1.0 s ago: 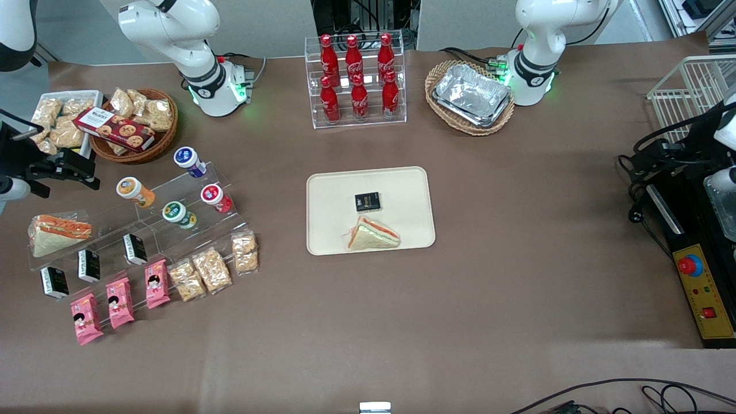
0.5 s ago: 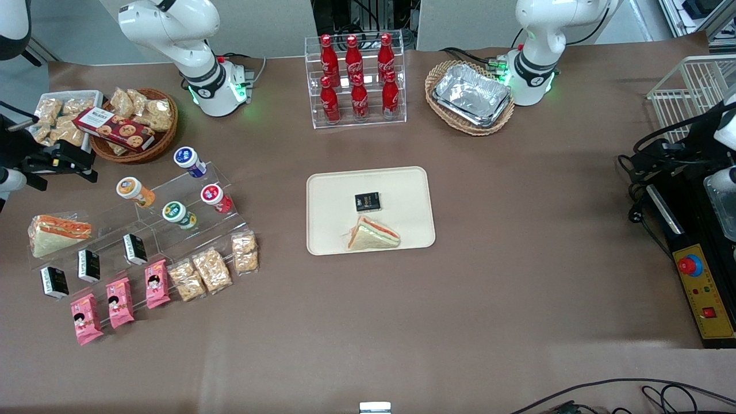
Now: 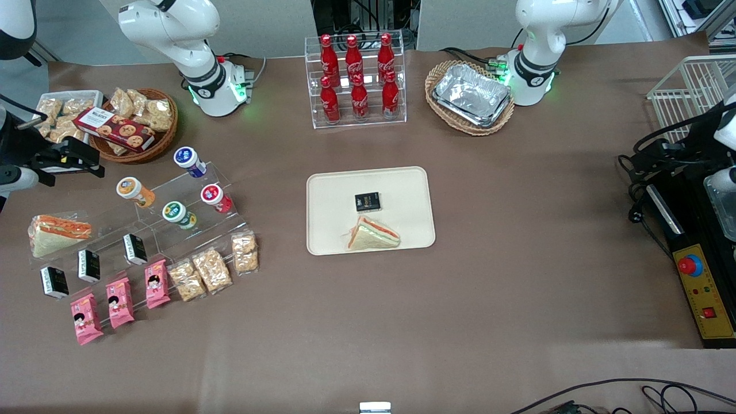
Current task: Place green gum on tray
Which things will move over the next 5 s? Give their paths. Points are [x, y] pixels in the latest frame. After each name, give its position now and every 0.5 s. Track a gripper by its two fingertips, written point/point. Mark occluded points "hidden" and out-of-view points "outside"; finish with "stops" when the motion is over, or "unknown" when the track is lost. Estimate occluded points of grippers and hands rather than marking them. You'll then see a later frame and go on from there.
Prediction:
gripper: [57, 182]/[102, 173] [66, 167]/[110, 159] [102, 140]/[142, 130] [118, 162]/[156, 152] [148, 195]/[182, 188] [156, 211]/[189, 204] [157, 219]/[188, 212] [158, 220]/[189, 212] [162, 219]/[188, 213] [166, 219]/[186, 214] [160, 221]/[180, 216]

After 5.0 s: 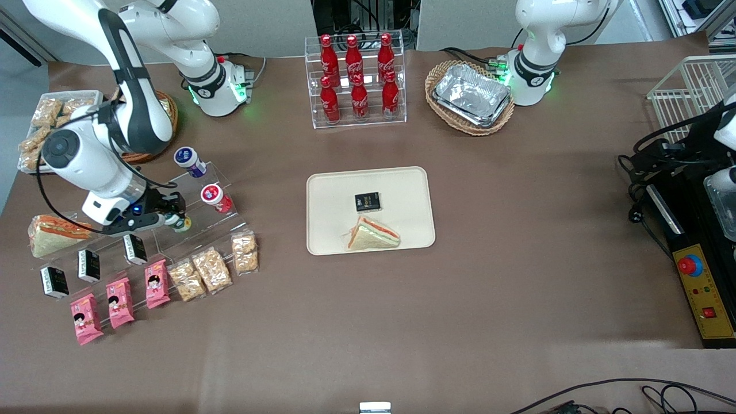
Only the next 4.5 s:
green gum bottle: [175, 220] [163, 198] [229, 178] hidden hidden hidden hidden hidden hidden [329, 189]
gripper: [162, 221]/[182, 216] [133, 198]/[156, 191] [211, 172]/[235, 168] [307, 189]/[327, 186] [315, 192]/[334, 190] [315, 190]/[333, 187] [319, 190]/[337, 187] [318, 191]/[343, 188] [313, 195]/[343, 190] [253, 216]/[289, 210]

